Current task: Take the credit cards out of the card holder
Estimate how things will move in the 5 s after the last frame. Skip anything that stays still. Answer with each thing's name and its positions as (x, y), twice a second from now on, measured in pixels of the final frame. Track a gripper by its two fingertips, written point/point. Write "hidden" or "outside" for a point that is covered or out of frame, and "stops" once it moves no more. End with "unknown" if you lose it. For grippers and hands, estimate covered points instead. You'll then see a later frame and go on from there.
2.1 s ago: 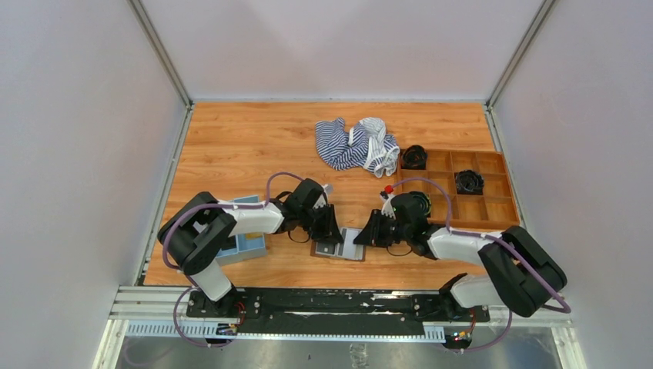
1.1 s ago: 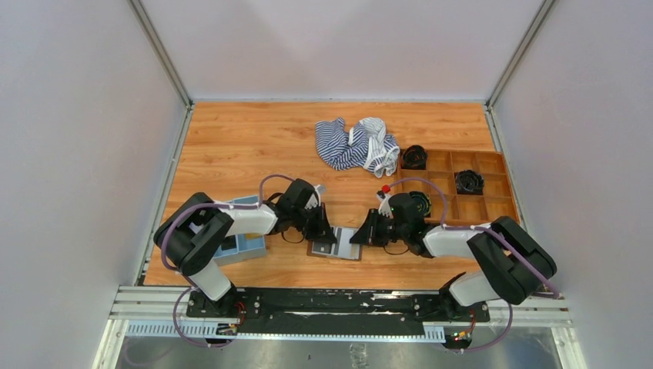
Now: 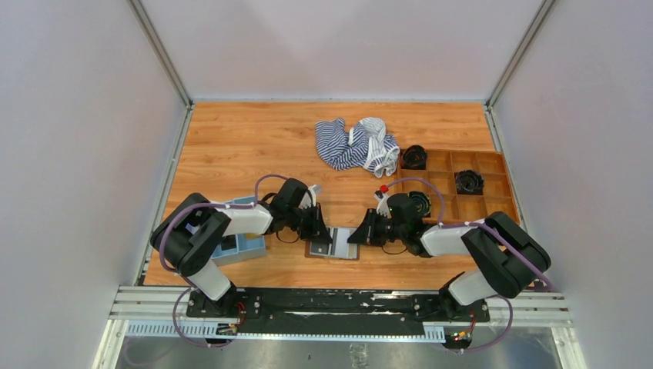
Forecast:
dark credit card: (320, 242) (320, 242) (320, 242) (320, 242) (320, 242) (318, 240) (306, 231) (232, 229) (227, 230) stops
robot's left gripper: (331, 240)/(331, 240) (327, 240)/(327, 240) (326, 241)/(330, 240) (326, 241)/(332, 239) (326, 242)/(332, 240) (327, 241)/(327, 241) (314, 223)/(314, 223) (242, 206)/(242, 206) (200, 209)/(200, 209) (197, 213)/(197, 213) (200, 222)/(200, 222)

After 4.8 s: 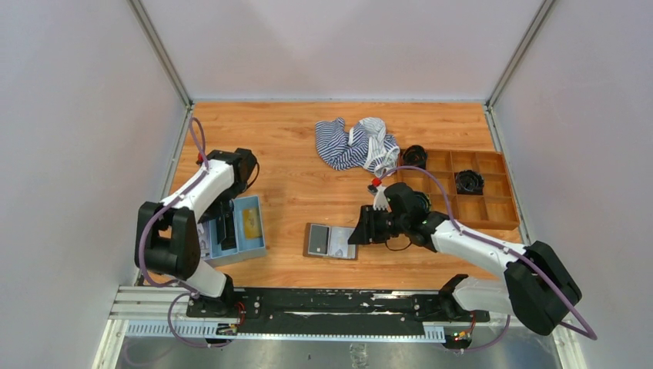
robot's left gripper: (198, 221)/(198, 221) (203, 220)/(203, 220) (194, 223)/(201, 222) (198, 213)/(206, 211) (260, 207)/(275, 207) (306, 233)/(317, 231) (320, 235)/(329, 233) (321, 246)/(330, 243) (324, 246)/(333, 243) (323, 246)/(329, 244) (318, 241)/(329, 240)
robot's right gripper: (349, 241)/(356, 241) (349, 242)/(356, 241) (350, 243)/(357, 243) (350, 241)/(357, 240) (351, 238)/(359, 238) (341, 240)/(348, 241) (340, 239)/(347, 240) (343, 239)/(350, 240) (338, 238)/(344, 239) (338, 241)/(341, 241) (336, 242)/(339, 243)

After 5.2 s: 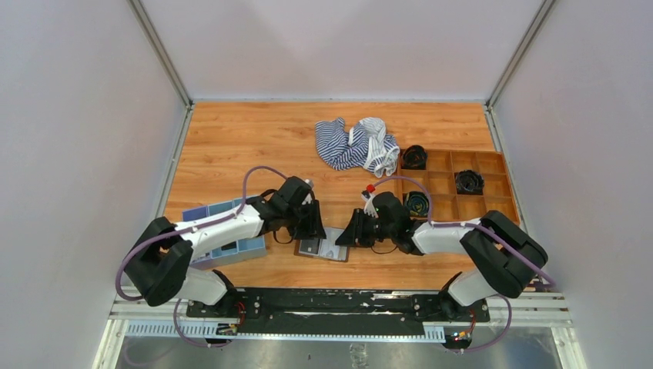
brown card holder: (322, 244) (322, 244) (322, 244) (318, 242) (318, 242) (320, 241) (330, 240) (339, 240) stops
gold credit card with black stripe: hidden hidden hidden hidden (308, 241) (310, 240) (320, 239) (330, 239) (337, 239) (346, 241) (353, 241)
robot's left gripper: (314, 237)/(326, 236) (306, 240)/(316, 238) (314, 240)/(323, 238) (302, 235)/(313, 233) (281, 214)/(293, 211) (290, 235)/(297, 234) (302, 239)/(306, 239) (314, 239)/(314, 239) (317, 239)/(317, 239) (314, 238)/(314, 238) (302, 225)/(318, 223)
robot's right gripper: (336, 243)/(338, 243) (337, 243)/(342, 244) (336, 243)/(341, 244) (322, 235)/(326, 236) (303, 237)/(308, 238) (316, 244)/(320, 245) (321, 238)/(325, 240) (336, 238)/(336, 238) (343, 239)/(343, 239) (353, 238)/(353, 238) (356, 236)/(356, 236)

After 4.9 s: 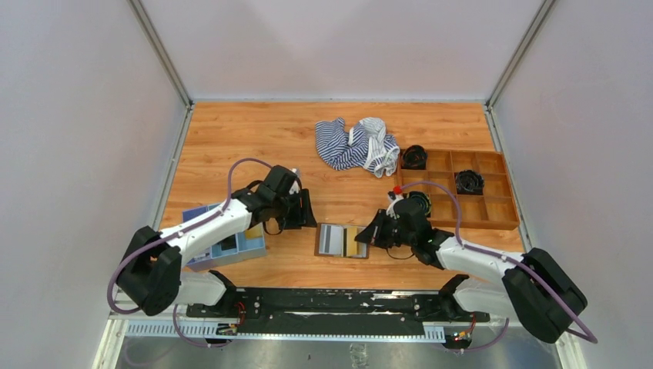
gold credit card with black stripe: (353, 242) (352, 238) (347, 232) (341, 226) (338, 224) (340, 221) (337, 218) (279, 200) (261, 212) (250, 221) (250, 221)
robot's left gripper: (302, 227)/(316, 225) (312, 228)/(330, 225) (320, 229)/(338, 224) (327, 227)/(342, 222) (331, 227)/(342, 223) (334, 226)/(335, 225) (334, 222)/(334, 222) (282, 198)/(282, 198) (244, 210)/(244, 210) (245, 215)/(245, 215) (238, 213)/(254, 216)
robot's right gripper: (356, 237)/(356, 237) (355, 233)/(355, 233) (351, 228)/(351, 228) (345, 221)/(345, 221) (343, 219)/(343, 219) (343, 217)/(343, 217) (340, 218)/(346, 221) (358, 212)/(369, 216) (359, 215)/(371, 219) stops

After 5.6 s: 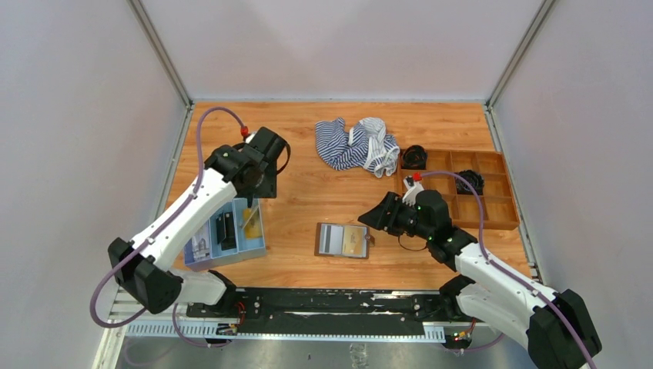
robot's left gripper: (247, 194)/(267, 194) (295, 205)/(313, 205) (253, 202)/(273, 200) (245, 211)/(265, 208) (263, 216)/(281, 212) (291, 207)/(307, 205) (331, 228)/(344, 225) (336, 233)/(348, 230) (339, 233)/(349, 230) (341, 239)/(351, 235) (341, 240)/(350, 237)
robot's right gripper: (359, 218)/(371, 222) (368, 231)/(380, 234) (368, 234)/(380, 237) (367, 235)/(379, 238) (367, 234)/(379, 237) (366, 234)/(377, 237) (358, 236)/(366, 238) (354, 235)/(362, 237) (353, 229)/(359, 231) (356, 239)/(362, 241) (354, 239)/(360, 242)

